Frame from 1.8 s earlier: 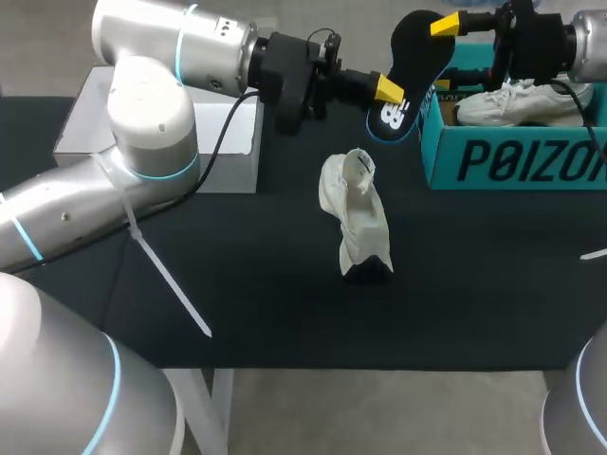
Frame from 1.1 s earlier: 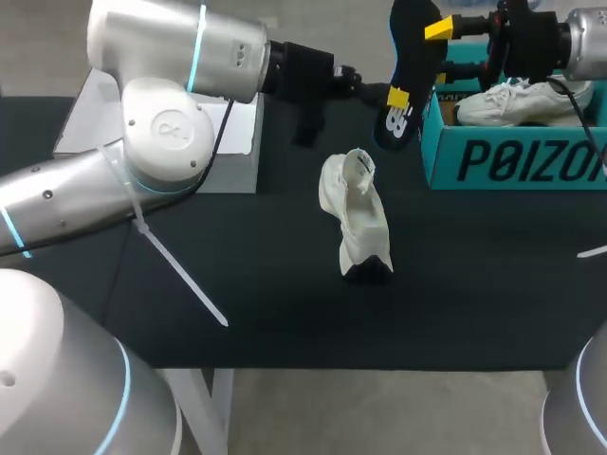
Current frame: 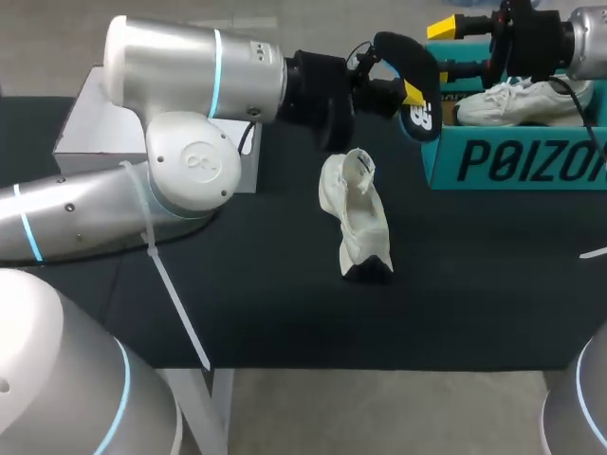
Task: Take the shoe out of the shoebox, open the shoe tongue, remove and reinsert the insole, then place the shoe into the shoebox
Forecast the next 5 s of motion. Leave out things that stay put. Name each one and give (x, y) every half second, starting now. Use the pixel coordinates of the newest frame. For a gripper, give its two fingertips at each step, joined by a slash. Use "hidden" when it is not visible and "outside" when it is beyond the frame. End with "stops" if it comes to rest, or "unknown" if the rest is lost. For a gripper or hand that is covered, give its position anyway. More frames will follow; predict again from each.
black insole with blue edge: (414, 79) (417, 76) (418, 73) (416, 80) (409, 79) (399, 79) (397, 84) (399, 90) (400, 96) (404, 97) (409, 97)
left gripper: (424, 100)/(417, 103) (427, 102)/(420, 105) (429, 100)/(422, 102) (425, 62)/(393, 83) (426, 45)/(380, 75) (427, 44)/(379, 75) (432, 39)/(382, 70) (440, 31)/(385, 61) (448, 22)/(389, 52) (443, 16)/(382, 39) (435, 11)/(372, 25)
right gripper: (427, 33)/(427, 77) (425, 46)/(426, 69) (422, 58)/(425, 64) (420, 60)/(423, 66) (412, 56)/(415, 62) (400, 59)/(404, 64) (396, 65)/(400, 71) (397, 70)/(400, 75) (397, 75)/(401, 80) (402, 76)/(406, 81) (409, 77)/(413, 81)

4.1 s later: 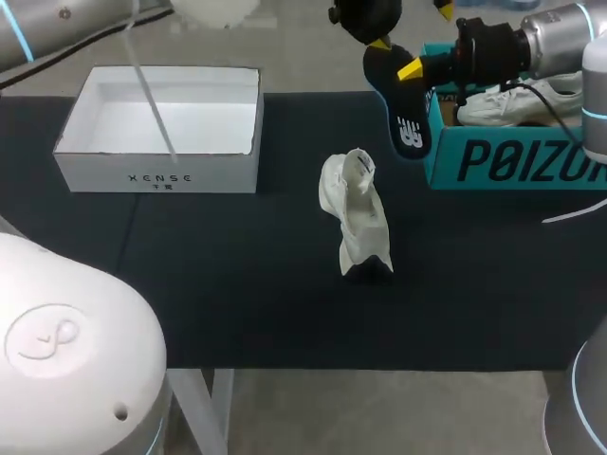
black insole with blue edge: (400, 98) (405, 97) (411, 97) (414, 95) (415, 93) (417, 91) (417, 92) (417, 93) (418, 92) (418, 90) (418, 83)
left gripper: (450, 21)/(390, 50) (441, 15)/(380, 36) (433, 10)/(370, 23) (435, 10)/(371, 21) (443, 15)/(379, 27) (451, 20)/(386, 34) (432, 13)/(376, 35) (406, 2)/(361, 36) (400, 8)/(362, 51) (399, 17)/(367, 70) (397, 23)/(371, 78)
right gripper: (397, 76)/(401, 81) (404, 76)/(407, 81) (410, 77)/(414, 81) (414, 75)/(417, 80) (416, 72)/(419, 77) (418, 69)/(421, 74) (419, 70)/(421, 75) (419, 73)/(422, 77) (420, 70)/(423, 75) (421, 67)/(424, 73) (421, 59)/(424, 64)

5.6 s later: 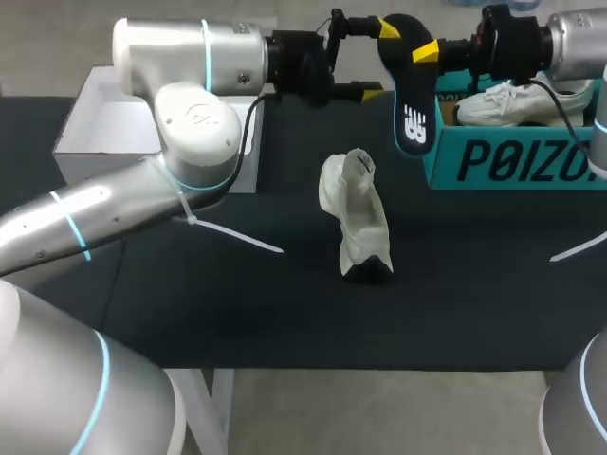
black insole with blue edge: (412, 81) (403, 86) (400, 89) (398, 92) (398, 92) (387, 84) (383, 85) (383, 81) (380, 74) (379, 78) (382, 79)
left gripper: (401, 37)/(387, 91) (402, 40)/(388, 90) (400, 59)/(389, 86) (396, 71)/(393, 77) (396, 73)/(392, 78) (382, 65)/(378, 72) (378, 65)/(375, 72) (378, 61)/(375, 69) (375, 55)/(371, 63) (373, 59)/(370, 66) (376, 60)/(372, 67)
right gripper: (413, 58)/(415, 64) (403, 64)/(406, 70) (399, 65)/(403, 71) (398, 70)/(402, 75) (407, 71)/(411, 103) (447, 80)/(467, 134) (485, 90)/(527, 132) (495, 93)/(536, 133) (520, 98)/(551, 132) (529, 99)/(563, 131) (536, 100)/(573, 129)

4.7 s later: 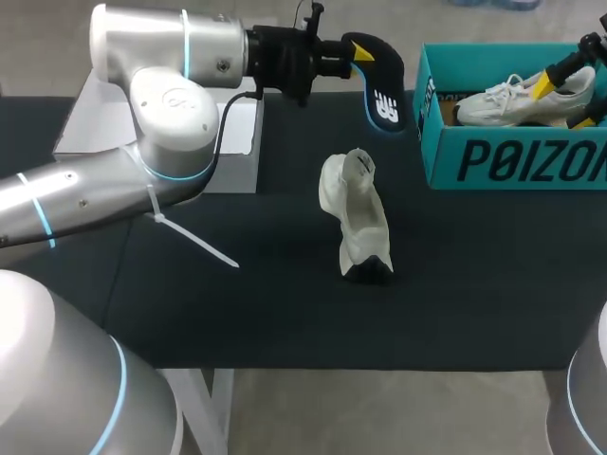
black insole with blue edge: (380, 79) (382, 80) (384, 89) (377, 137) (370, 183) (374, 209) (374, 221) (376, 222) (376, 222) (375, 218) (373, 216)
left gripper: (375, 60)/(371, 67) (377, 60)/(373, 67) (379, 69)/(375, 76) (373, 115)/(368, 122) (366, 163)/(360, 171) (372, 199)/(366, 205) (374, 214)/(369, 219) (377, 216)/(371, 222) (373, 218)/(368, 225) (370, 215)/(366, 222) (375, 205)/(363, 225)

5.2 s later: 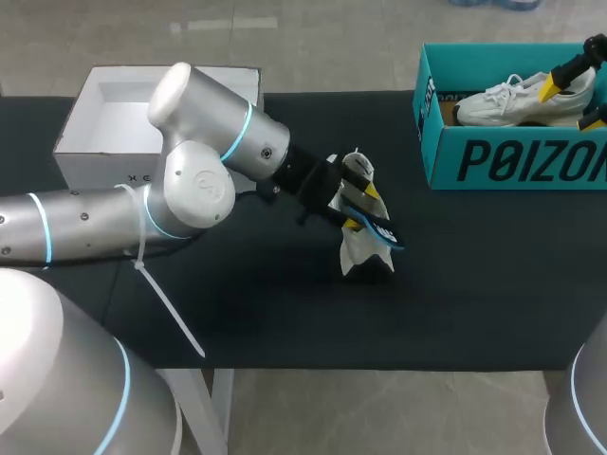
left gripper: (379, 199)/(361, 227) (368, 213)/(364, 220) (371, 212)/(365, 223) (374, 211)/(366, 226) (373, 211)/(365, 225) (371, 211)/(364, 223) (368, 211)/(362, 220) (363, 211)/(360, 216) (369, 209)/(362, 219) (379, 199)/(358, 227) (376, 202)/(358, 225)

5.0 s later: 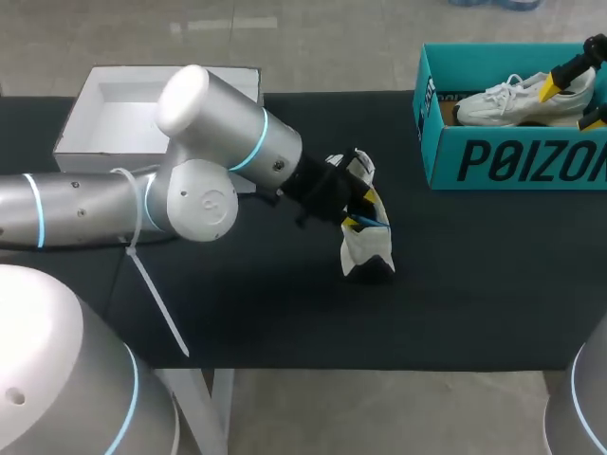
left gripper: (376, 202)/(358, 225) (380, 209)/(362, 231) (376, 211)/(370, 219) (377, 209)/(361, 226) (385, 204)/(358, 232) (371, 216)/(363, 228) (367, 219)/(362, 224) stops

